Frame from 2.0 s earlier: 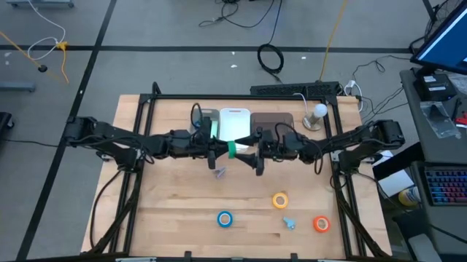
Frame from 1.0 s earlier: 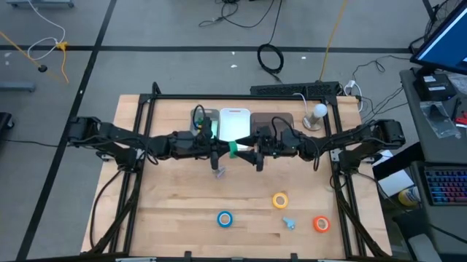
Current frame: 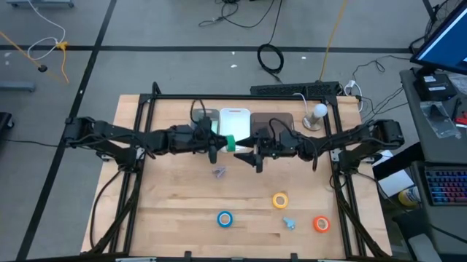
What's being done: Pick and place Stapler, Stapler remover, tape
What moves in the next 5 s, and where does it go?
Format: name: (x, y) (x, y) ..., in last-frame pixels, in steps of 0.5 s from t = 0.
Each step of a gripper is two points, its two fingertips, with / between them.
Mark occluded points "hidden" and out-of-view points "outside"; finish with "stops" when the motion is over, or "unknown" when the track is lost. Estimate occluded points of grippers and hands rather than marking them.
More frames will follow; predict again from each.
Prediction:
green tape roll: (231, 143) (231, 145) (232, 142) (232, 140) (233, 139) (232, 138) (238, 142) (239, 143) (240, 146) (246, 140) (260, 129)
robot's left gripper: (231, 138)/(232, 139) (232, 140)/(233, 141) (233, 137)/(234, 138) (234, 136)/(234, 137) (234, 135)/(235, 137) (235, 135)/(235, 136) (238, 136)/(239, 137) (240, 139)/(240, 140) (239, 141)/(240, 146) (222, 141)/(224, 148) (211, 142)/(213, 149)
robot's right gripper: (234, 154)/(235, 143) (234, 153)/(235, 143) (234, 152)/(235, 142) (234, 151)/(235, 142) (234, 150)/(235, 141) (235, 149)/(235, 141) (233, 149)/(233, 144) (233, 151)/(233, 149) (233, 153)/(233, 152) (236, 150)/(236, 148) (256, 128)/(257, 127)

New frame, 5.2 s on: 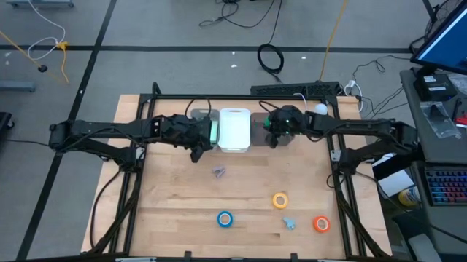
green tape roll: (268, 124) hidden hidden hidden hidden hidden hidden (279, 129) stops
robot's left gripper: (210, 140)/(212, 147) (209, 137)/(212, 143) (209, 137)/(212, 144) (209, 137)/(212, 144) (209, 137)/(212, 144) (209, 137)/(212, 144) (210, 142)/(212, 149) (213, 156)/(213, 164) (199, 162)/(197, 171) (188, 161)/(186, 170) (184, 158)/(182, 167)
robot's right gripper: (263, 126)/(264, 125) (271, 129)/(272, 128) (274, 131)/(275, 129) (274, 132)/(276, 128) (275, 134)/(279, 128) (276, 127)/(280, 121) (271, 150)/(273, 143) (276, 183)/(277, 175) (281, 191)/(282, 183) (284, 194)/(285, 186) (283, 198)/(284, 191)

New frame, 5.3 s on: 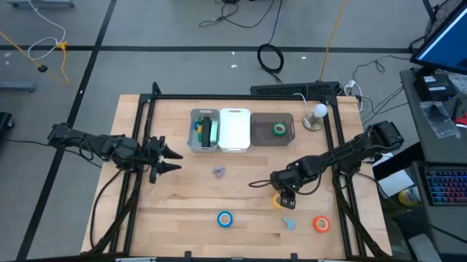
yellow tape roll: (280, 200) (280, 200) (272, 193) (265, 152) (267, 131) (271, 121) (278, 128) (281, 132) stops
robot's right gripper: (283, 198)/(284, 191) (283, 197)/(285, 190) (274, 192)/(274, 191) (263, 149)/(263, 148) (269, 111)/(269, 110) (272, 117)/(273, 116) (281, 126)/(281, 125) (282, 128)/(283, 127) (281, 131)/(282, 129) stops

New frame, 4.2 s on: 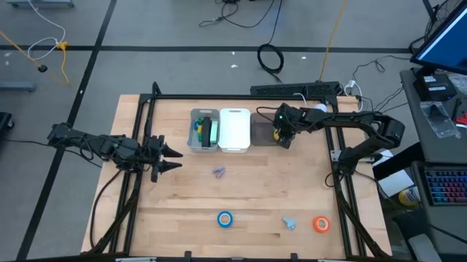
robot's left gripper: (183, 156)/(182, 165) (183, 157)/(182, 165) (183, 156)/(182, 165) (183, 156)/(183, 164) (184, 153)/(182, 161) (186, 150)/(184, 157) (199, 159)/(197, 166) (209, 173)/(209, 182) (214, 191)/(217, 200) (218, 206)/(222, 214) (219, 205)/(223, 214)
robot's right gripper: (281, 131)/(282, 129) (280, 132)/(281, 129) (281, 133)/(283, 127) (281, 128)/(286, 119) (284, 125)/(288, 118) (295, 128)/(298, 120) (299, 137)/(301, 129) (302, 142)/(303, 135) stops

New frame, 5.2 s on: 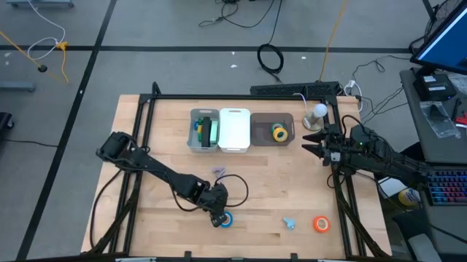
blue tape roll: (225, 219) (225, 219) (224, 218) (227, 212) (244, 175) (258, 143) (257, 130) stops
robot's left gripper: (219, 206)/(223, 214) (219, 208)/(223, 215) (219, 209)/(222, 214) (224, 207)/(225, 208) (251, 168)/(251, 170) (256, 138)/(257, 139) (255, 124)/(256, 125) stops
robot's right gripper: (302, 145)/(303, 138) (302, 145)/(303, 138) (302, 145)/(303, 138) (302, 146)/(302, 140) (302, 148)/(296, 143) (286, 139)/(283, 133) (270, 134)/(268, 128) (267, 132)/(265, 126) (262, 131)/(260, 125) (259, 132)/(257, 127) (258, 130)/(258, 129)

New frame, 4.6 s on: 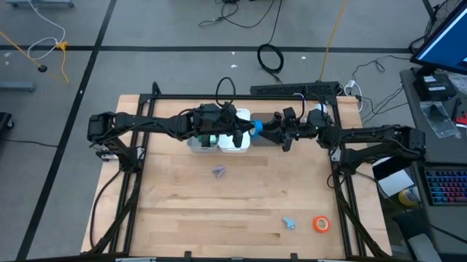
blue tape roll: (256, 128) (257, 127) (259, 125) (261, 122) (263, 121) (263, 126) hidden hidden (263, 126) stops
robot's left gripper: (253, 123)/(254, 124) (253, 122)/(255, 124) (243, 123)/(247, 131) (223, 124)/(228, 132) (224, 120)/(229, 129) (222, 111)/(227, 120) (209, 117)/(213, 124) (202, 121)/(205, 128) stops

